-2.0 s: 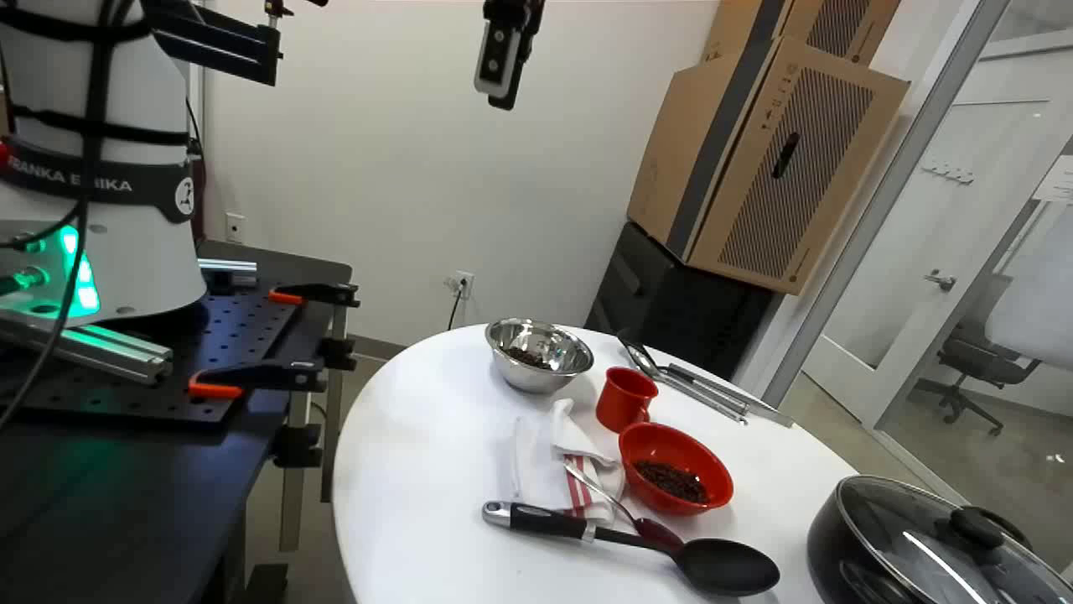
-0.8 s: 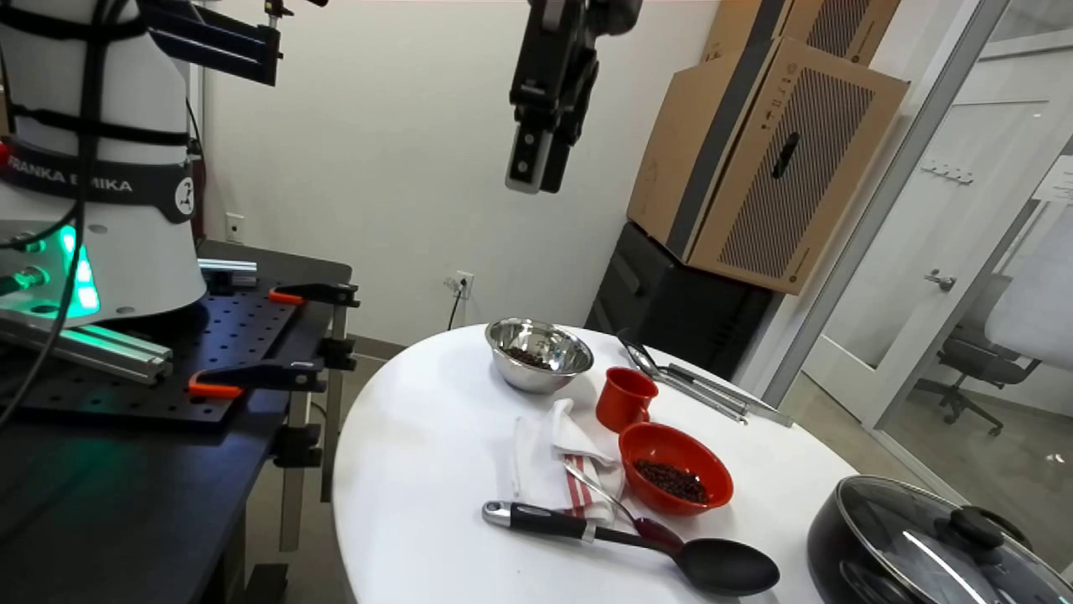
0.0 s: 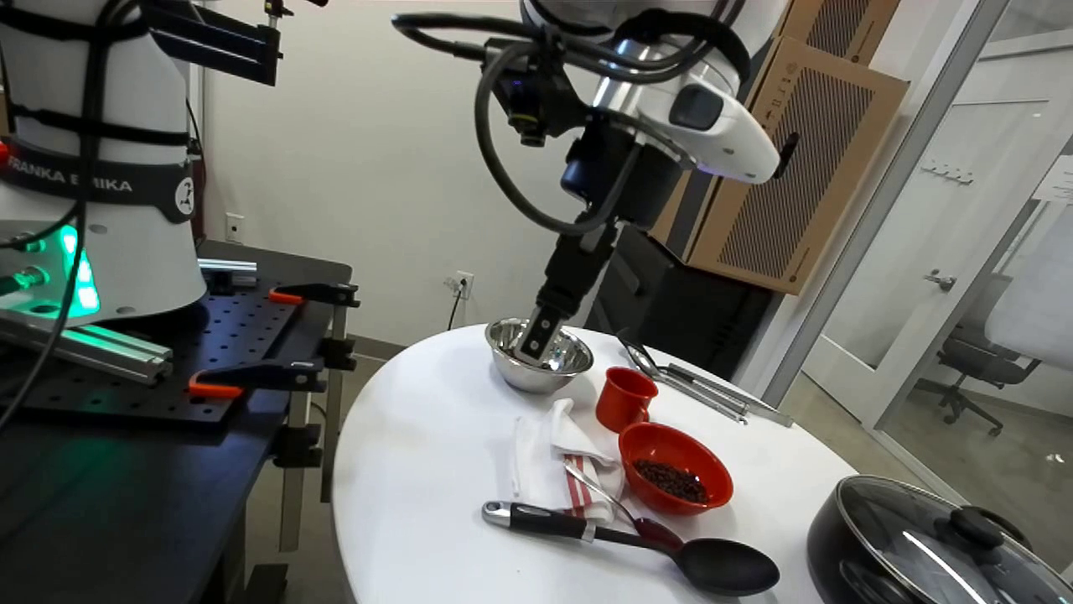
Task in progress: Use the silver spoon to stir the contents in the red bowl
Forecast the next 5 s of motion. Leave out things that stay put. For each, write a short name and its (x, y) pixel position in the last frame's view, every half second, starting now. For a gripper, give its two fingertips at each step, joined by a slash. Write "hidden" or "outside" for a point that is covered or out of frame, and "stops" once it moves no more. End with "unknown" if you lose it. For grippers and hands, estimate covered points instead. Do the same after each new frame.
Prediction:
gripper: (528, 363)/(539, 335) (529, 370)/(543, 340) (525, 393)/(543, 359) (542, 445)/(564, 412) (542, 455)/(565, 422) (534, 464)/(562, 431) (560, 481)/(586, 447) (576, 497)/(598, 462) (581, 497)/(603, 463) (578, 483)/(602, 450) (559, 485)/(586, 453)

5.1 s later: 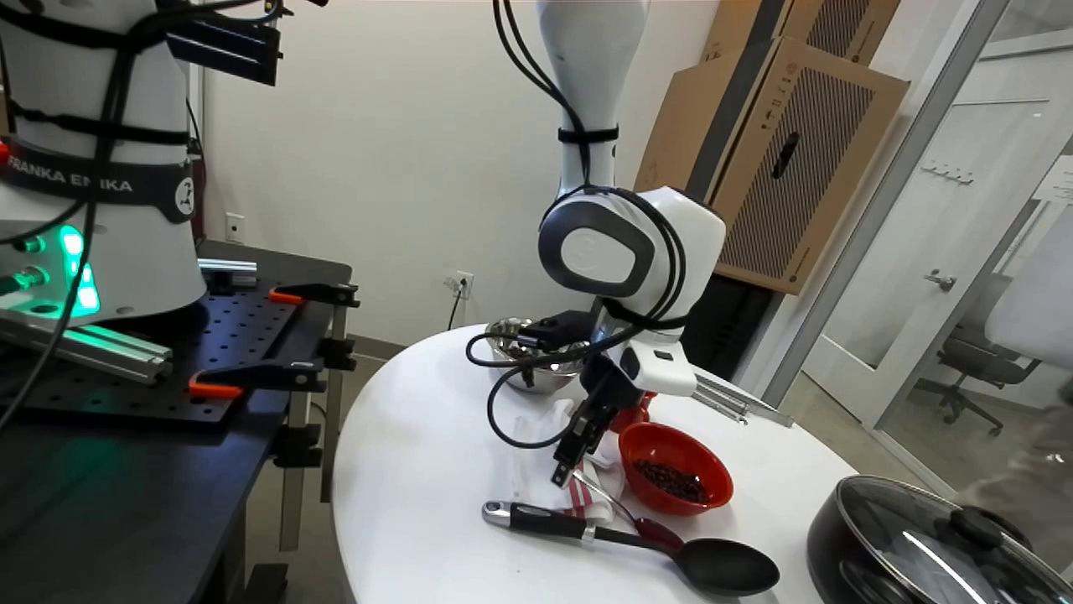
silver spoon: (629, 512) (629, 512) (630, 516) (632, 526) (633, 528) (635, 528) (652, 507) (652, 470) (641, 446) (627, 427) (612, 418)
black serving spoon: (640, 544) (640, 544) (642, 548) (646, 560) (642, 577) stops
gripper: (559, 485)/(586, 453) (559, 486)/(584, 455) (558, 493)/(582, 465) (564, 493)/(572, 483) (567, 491)/(571, 486) (569, 491)/(573, 485) (583, 474)/(587, 469) (581, 444)/(584, 438) (570, 413)/(570, 407) (570, 411)/(569, 405) (557, 388)/(556, 383)

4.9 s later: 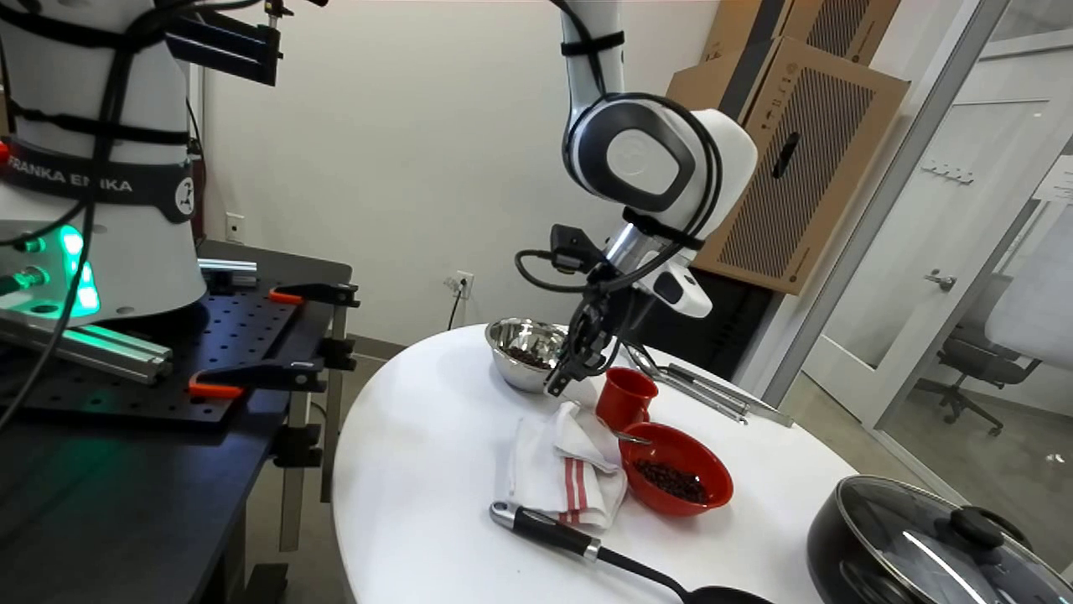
silver spoon: (607, 423) (627, 405) (639, 443) (646, 462) (649, 465) (655, 470) stops
gripper: (551, 397)/(551, 391) (576, 371)/(575, 365) (578, 397)/(578, 390) (598, 427)/(597, 420) (599, 427)/(598, 420) (605, 435)/(605, 428) (615, 437)/(614, 430) (614, 423)/(613, 416) (611, 425)/(611, 418) (613, 430)/(612, 424) (619, 428)/(619, 422)

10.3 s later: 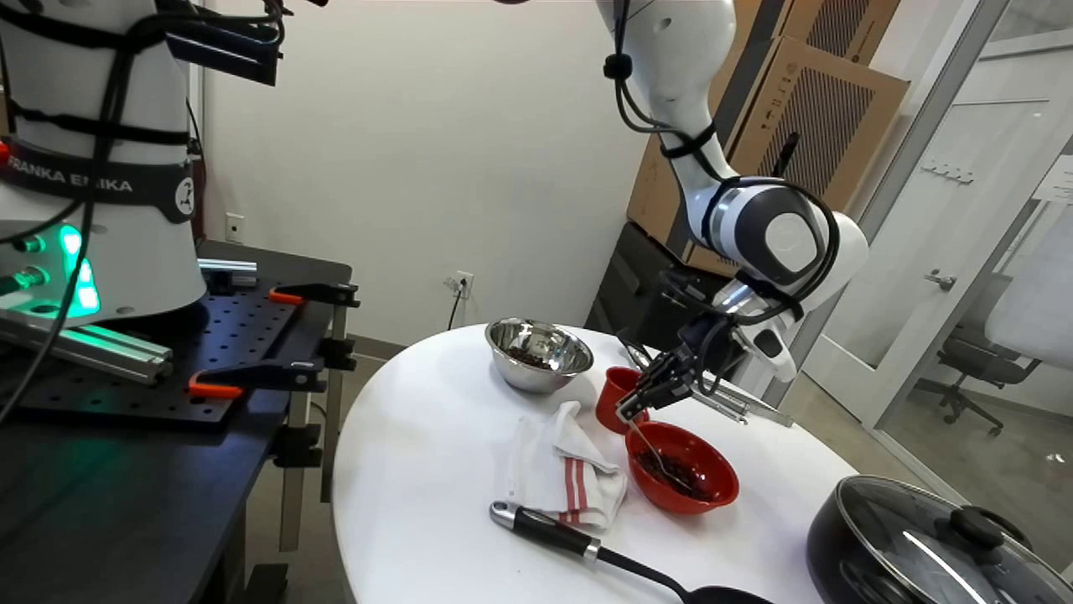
silver spoon: (664, 463) (686, 451) (708, 440) (692, 432) (668, 451) (646, 476) (636, 476) (627, 481) (618, 489) (612, 501) (613, 511)
gripper: (620, 421)/(619, 417) (643, 406)/(639, 402) (669, 401)/(661, 401) (657, 393)/(649, 394) (624, 415)/(620, 413) (589, 431)/(591, 427) (585, 428)/(589, 423) (572, 431)/(577, 426) (559, 438)/(564, 433) (556, 454)/(561, 448) (549, 461)/(558, 451)

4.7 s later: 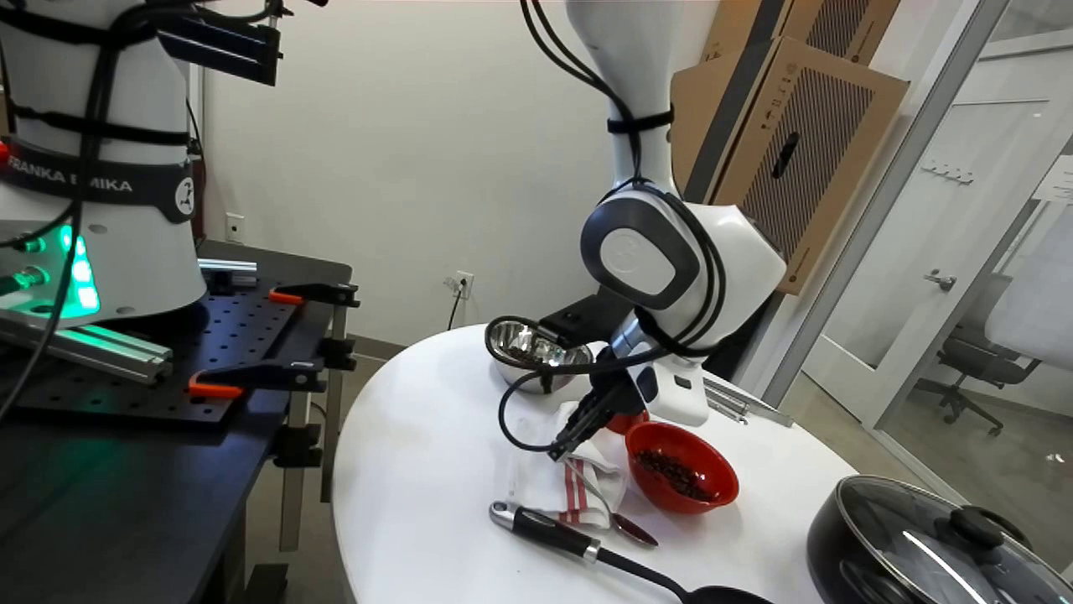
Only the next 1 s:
gripper: (552, 459)/(558, 453) (546, 463)/(562, 445) (540, 449)/(567, 416)

